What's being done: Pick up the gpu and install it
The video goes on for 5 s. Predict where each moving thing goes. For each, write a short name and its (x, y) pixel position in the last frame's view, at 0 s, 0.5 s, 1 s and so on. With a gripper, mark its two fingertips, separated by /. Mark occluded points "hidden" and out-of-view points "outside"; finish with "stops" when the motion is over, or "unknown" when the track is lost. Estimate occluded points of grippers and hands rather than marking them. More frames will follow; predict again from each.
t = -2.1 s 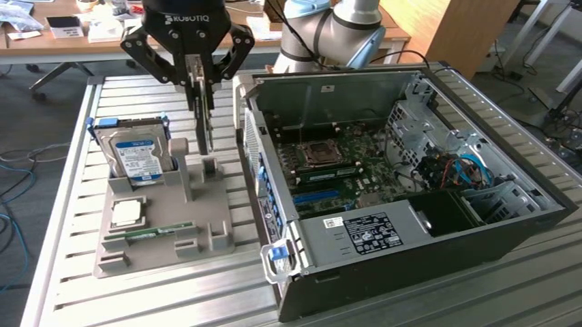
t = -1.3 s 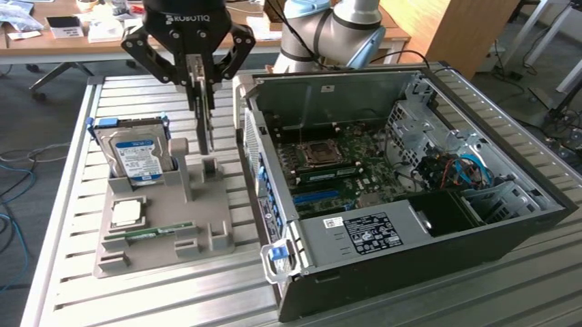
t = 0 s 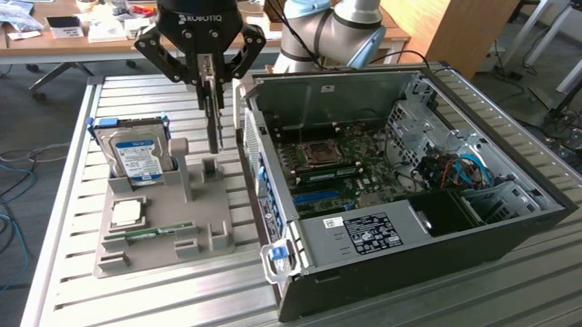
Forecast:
graphics card: (212, 108) (215, 108) (217, 107) (218, 107) (219, 107) (220, 107) (222, 107) (224, 106) (226, 106) (228, 106) (231, 106)
gripper: (218, 107)/(204, 108) (221, 106)/(207, 107) (223, 106)/(209, 107) (224, 106)/(210, 107) (224, 106)/(211, 107) (225, 106)/(212, 107) (227, 106)/(213, 107) (229, 106)/(215, 106) (231, 105)/(217, 106) (233, 105)/(220, 106) (235, 105)/(222, 106)

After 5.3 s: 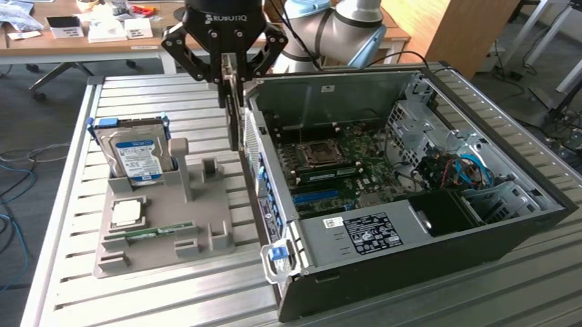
graphics card: (233, 105) (236, 105) (239, 105) (241, 104) (244, 104) (246, 104) (248, 104) (248, 104) stops
gripper: (237, 105)/(224, 106) (240, 105)/(226, 105) (242, 104)/(229, 105) (244, 104)/(231, 105) (247, 104)/(234, 105) (249, 104)/(236, 104) (250, 103)/(237, 104) stops

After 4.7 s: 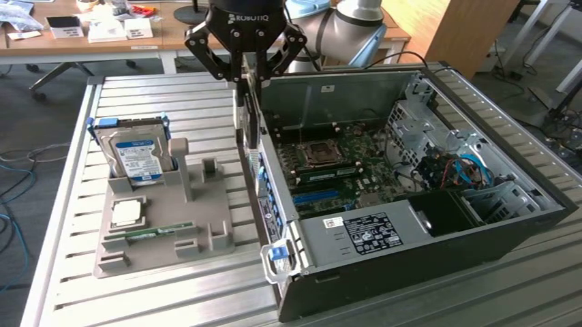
graphics card: (252, 104) (253, 104) (256, 104) (259, 103) (261, 103) (263, 103) (264, 103) stops
gripper: (254, 103)/(241, 104) (255, 103)/(242, 104) (258, 103)/(245, 103) (261, 102)/(248, 103) (264, 102)/(251, 103) (265, 102)/(252, 103) stops

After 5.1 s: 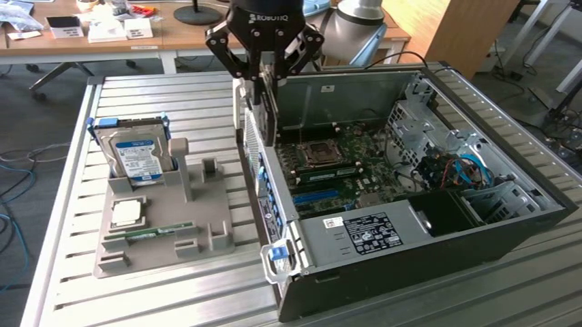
graphics card: (268, 102) (271, 102) (274, 102) (277, 102) (278, 102) (280, 101) (283, 101) stops
gripper: (269, 101)/(257, 102) (271, 101)/(258, 102) (273, 101)/(261, 102) (278, 101)/(265, 101) (278, 100)/(266, 101) (280, 100)/(267, 101) (283, 100)/(271, 101) stops

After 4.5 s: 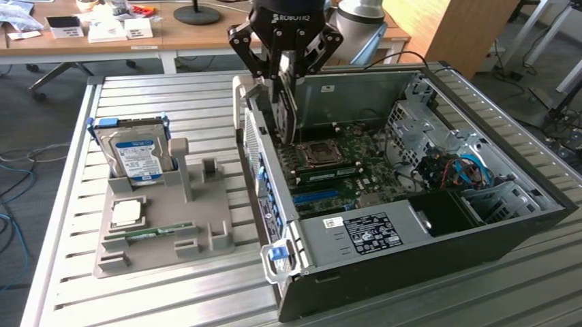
graphics card: (286, 101) (287, 101) (288, 101) (288, 101) (290, 101) (293, 100) (297, 100) (300, 100) stops
gripper: (286, 100)/(274, 100) (287, 100)/(275, 100) (288, 100)/(275, 100) (288, 100)/(275, 100) (289, 99)/(277, 100) (293, 99)/(281, 100) (297, 98)/(285, 99) (299, 98)/(288, 99) stops

